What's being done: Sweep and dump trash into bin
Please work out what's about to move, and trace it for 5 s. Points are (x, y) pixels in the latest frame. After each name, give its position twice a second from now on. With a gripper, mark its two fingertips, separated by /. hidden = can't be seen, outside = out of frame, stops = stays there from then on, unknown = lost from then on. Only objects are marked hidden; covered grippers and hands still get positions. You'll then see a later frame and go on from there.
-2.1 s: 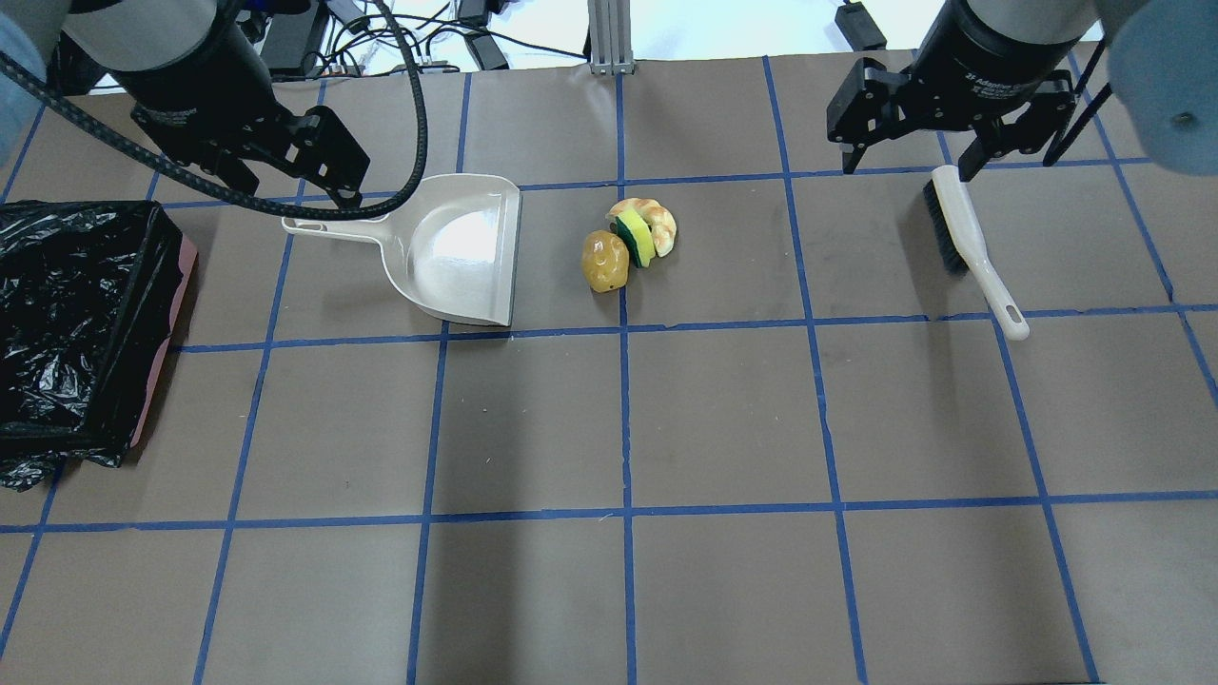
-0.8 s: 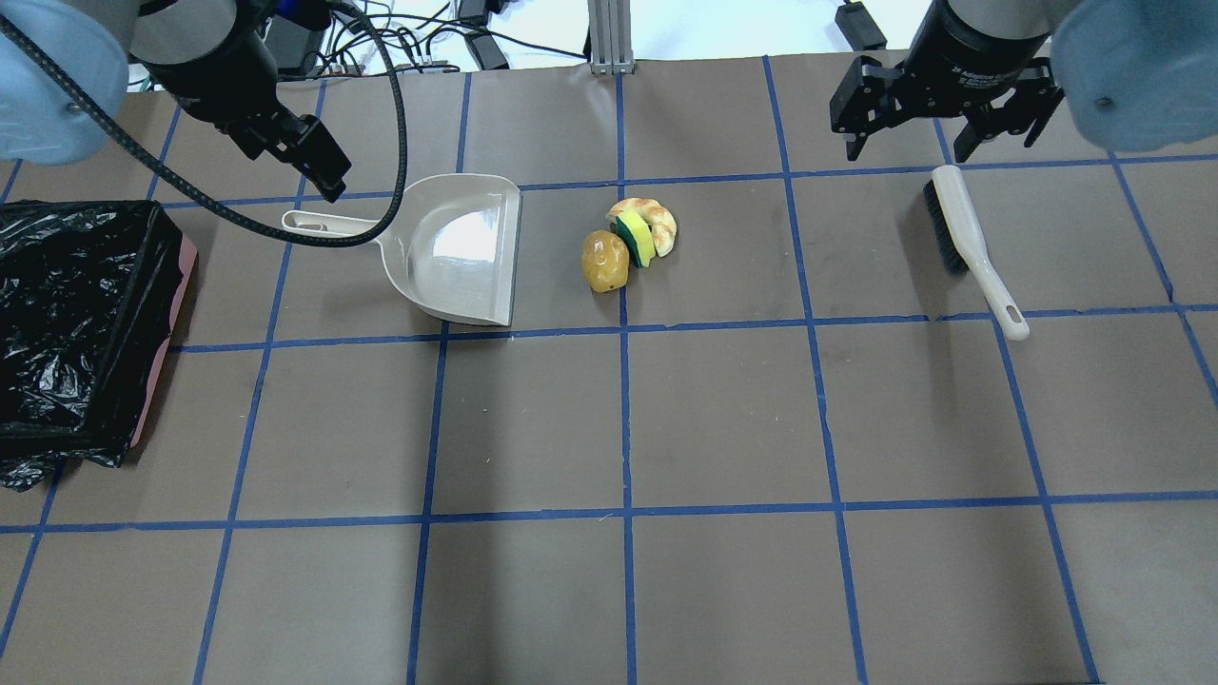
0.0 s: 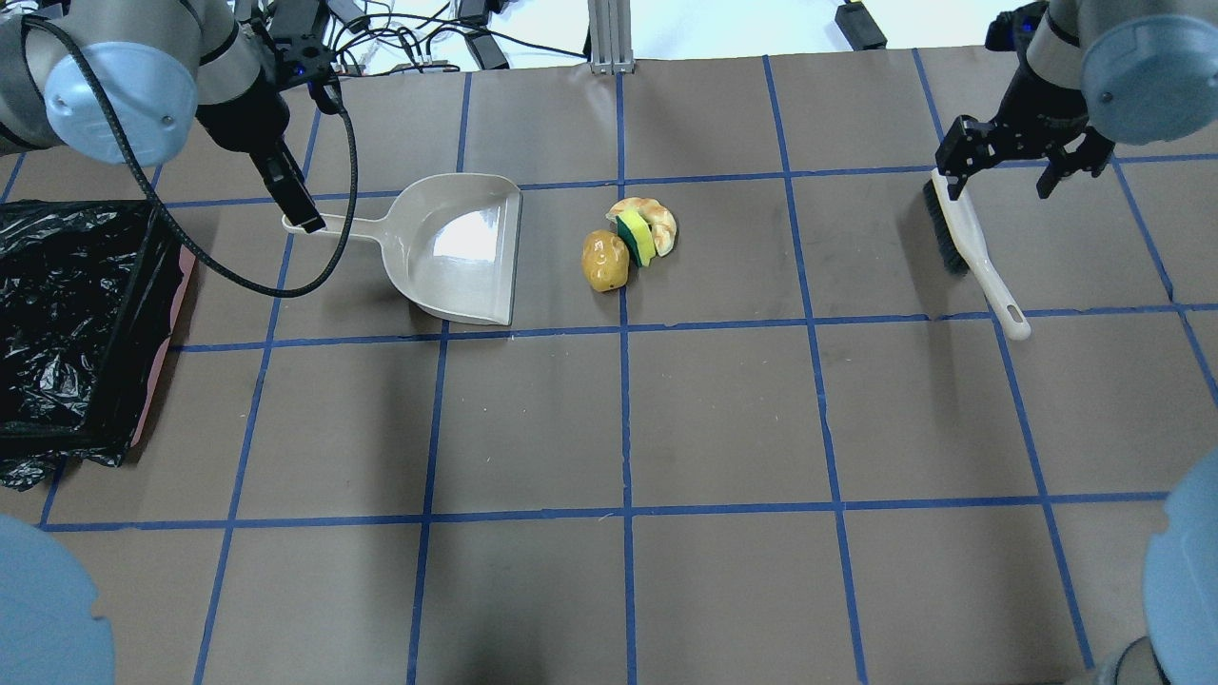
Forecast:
white hand brush with black bristles: (969, 244) (969, 244) (969, 244) (969, 244) (977, 241) (957, 216) (881, 197) (808, 204) (742, 222) (694, 244) (672, 254)
robot's left gripper: (293, 177)/(318, 230) (325, 171)/(332, 225) (355, 178)/(349, 231) (364, 194)/(356, 247) (373, 213)/(364, 264) (383, 224)/(373, 273) (386, 237)/(377, 270) (382, 253)/(381, 258) stops
robot's right gripper: (956, 196)/(1038, 195) (958, 267)/(1031, 266) (966, 298)/(1036, 294) (984, 316)/(1040, 312) (999, 320)/(1022, 319) (987, 293)/(1010, 290) (886, 276)/(909, 274) (808, 283)/(829, 281) (754, 297)/(775, 296) (709, 319)/(729, 318) (679, 331)/(698, 330)

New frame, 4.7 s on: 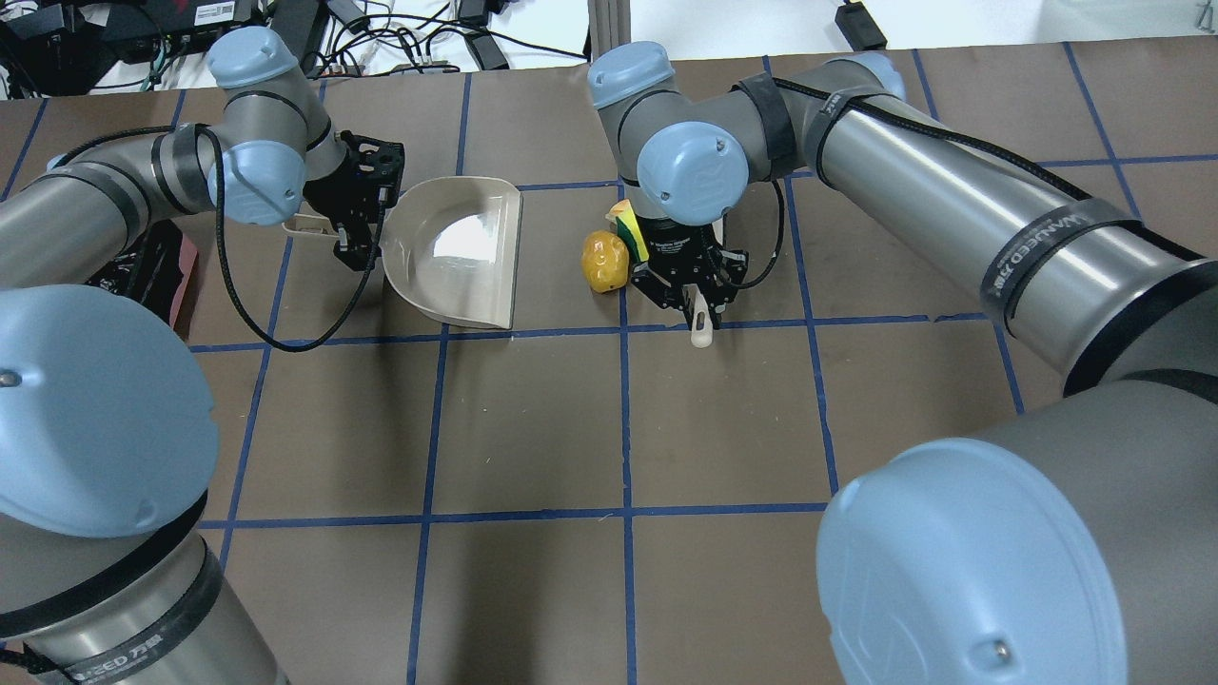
white hand brush with black bristles: (679, 251) (666, 255) (652, 260) (641, 263) (624, 269) (596, 276) (578, 276) (563, 275) (539, 273) (504, 273) (468, 278)
orange-brown toy potato: (605, 261) (605, 261) (605, 261) (602, 259) (589, 259) (567, 263) (554, 263) hidden hidden hidden hidden
robot's right gripper: (697, 327)/(716, 326) (669, 333)/(688, 333) (657, 337)/(677, 336) (647, 339)/(666, 340) (625, 347)/(644, 348) (599, 353)/(618, 354) (582, 354)/(601, 355) (568, 354)/(587, 355) (541, 348)/(560, 350) (500, 350)/(519, 353) (453, 355)/(472, 360)

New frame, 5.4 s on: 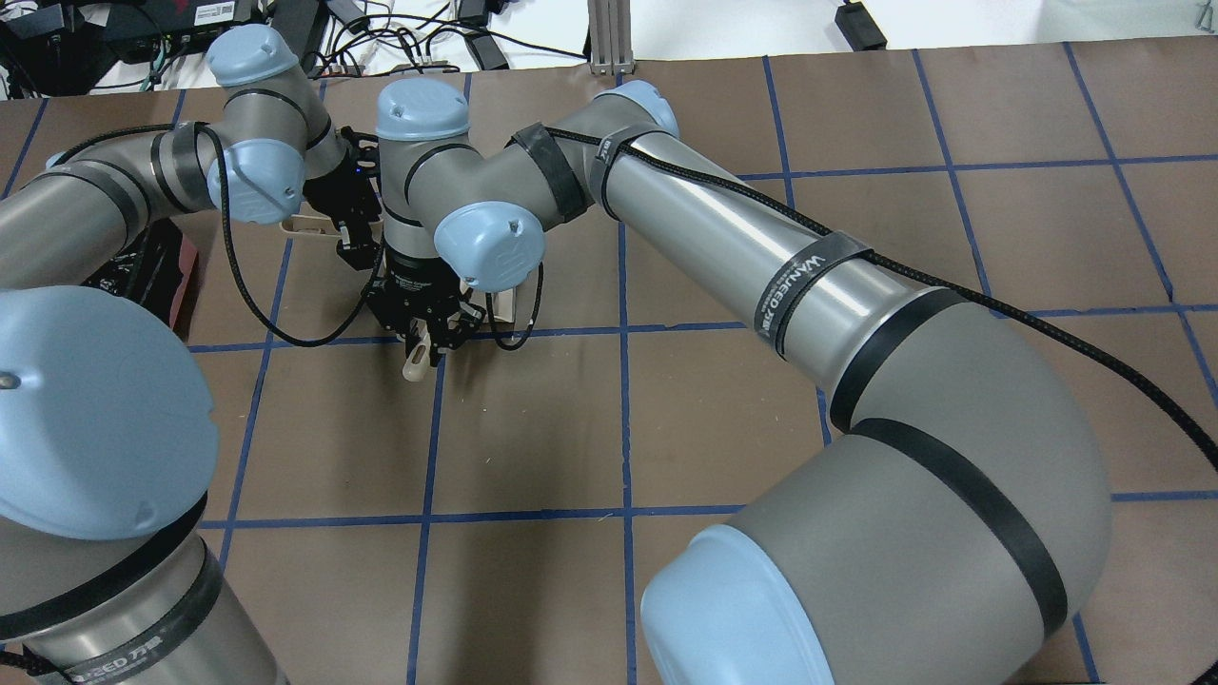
beige dustpan: (430, 244) (430, 244) (430, 244) (430, 244) (426, 239) (412, 223) (389, 197) (267, 227) (133, 263) (14, 295) (0, 295)
white hand brush with black bristles: (440, 282) (426, 288) (445, 277) (492, 259) (647, 232) (816, 218) (937, 222) (958, 223) (968, 223) (975, 224) (963, 238)
orange-brown toy potato: hidden hidden hidden (423, 249) (423, 245) (408, 229) (385, 206) hidden hidden hidden hidden
yellow and green sponge: hidden hidden hidden hidden (468, 189) (451, 172) (429, 140) (292, 168) (143, 202) (11, 232) hidden
toy croissant: hidden hidden hidden hidden (485, 208) (468, 191) (447, 159) (315, 188) (170, 224) (37, 257) (0, 278)
robot's left gripper: (384, 257)/(384, 261) (383, 257)/(383, 262) (383, 257)/(383, 262) (384, 256)/(384, 261) (389, 254)/(389, 259) (379, 244)/(379, 249) (356, 221)/(356, 226) (218, 224)/(217, 229) (53, 267)/(51, 273) outside outside
robot's right gripper: (417, 355)/(436, 361) (393, 362)/(412, 368) (410, 358)/(430, 364) (482, 338)/(503, 343) (630, 321)/(653, 324) (815, 307)/(840, 309) (946, 310)/(971, 312) (1016, 328)/(1040, 330) (1025, 302)/(1047, 302) (995, 301)/(1016, 300) (988, 314)/(1008, 313)

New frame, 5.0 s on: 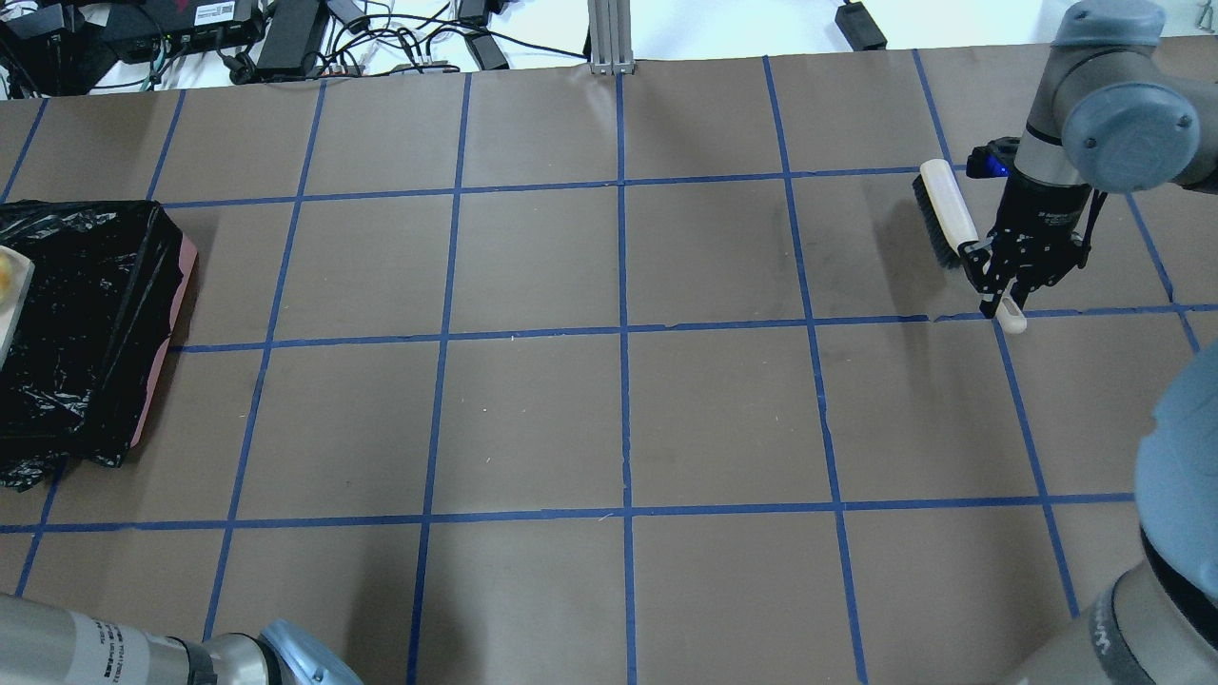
beige dustpan: (0, 295) (0, 301) (0, 305) (0, 307) (0, 310) (0, 315) (0, 319) hidden hidden (16, 278) (109, 242)
toy croissant: (0, 278) (0, 289) (0, 299) (0, 305) (0, 312) (0, 321) hidden (91, 362) (92, 357) (93, 354) hidden
robot's left gripper: outside outside outside outside outside outside outside outside outside outside (22, 234)/(18, 240)
robot's right gripper: (988, 314)/(1008, 313) (1001, 325)/(1021, 324) (1006, 318)/(1026, 317) (1008, 319)/(1029, 318) (1007, 321)/(1028, 320) (1007, 324)/(1027, 322) (1004, 325)/(1025, 324) (997, 324)/(1032, 322) (992, 313)/(1044, 311) (1024, 248)/(1108, 241) (1067, 213)/(1169, 204)

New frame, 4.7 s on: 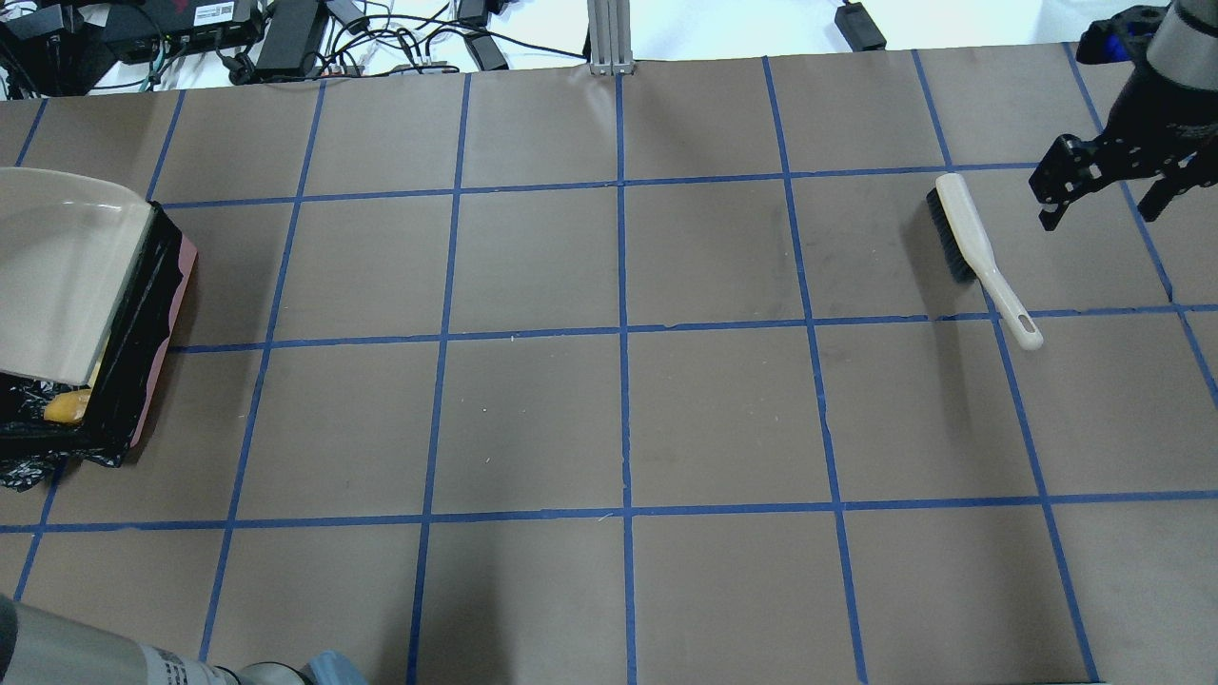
beige dustpan: (34, 266) (166, 224) (241, 220) (309, 221) (377, 222) (405, 225) (418, 228) (422, 231) (427, 235) (434, 239) (436, 240)
robot's left gripper: outside (105, 218)/(101, 224) (258, 213)/(256, 219) (306, 219)/(304, 224) (338, 229)/(337, 234) (368, 238)/(367, 243) (378, 237)/(378, 242) (381, 240)/(380, 245) (387, 238)/(384, 255) (388, 201)/(379, 251) (354, 180)/(359, 230)
robot's right gripper: (1047, 226)/(1139, 218) (1037, 211)/(1142, 202) (936, 213)/(1045, 206) (906, 211)/(1016, 209) (870, 218)/(976, 222) (866, 217)/(972, 222) (870, 217)/(976, 221) (875, 215)/(982, 218) (887, 211)/(996, 212) stops

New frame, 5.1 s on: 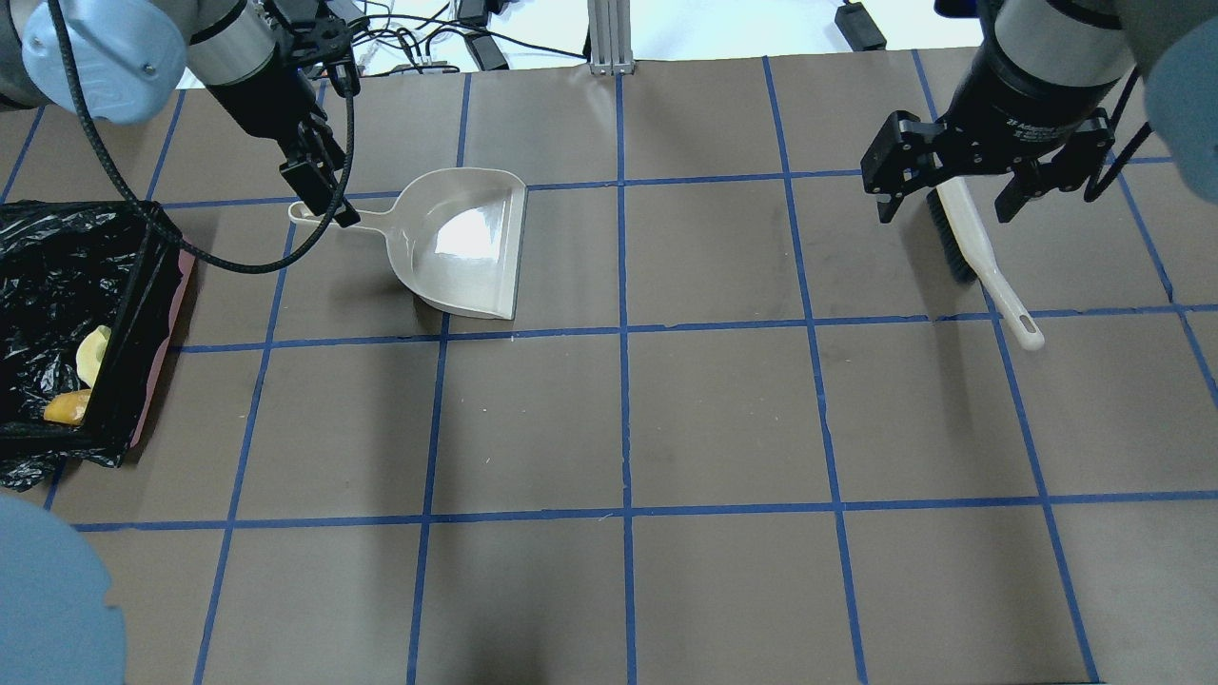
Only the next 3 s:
robot's left gripper: (346, 173)/(356, 224) (324, 161)/(362, 211) (255, 155)/(332, 190) (246, 173)/(338, 185) (281, 179)/(368, 188) (316, 176)/(401, 184) (307, 177)/(396, 186)

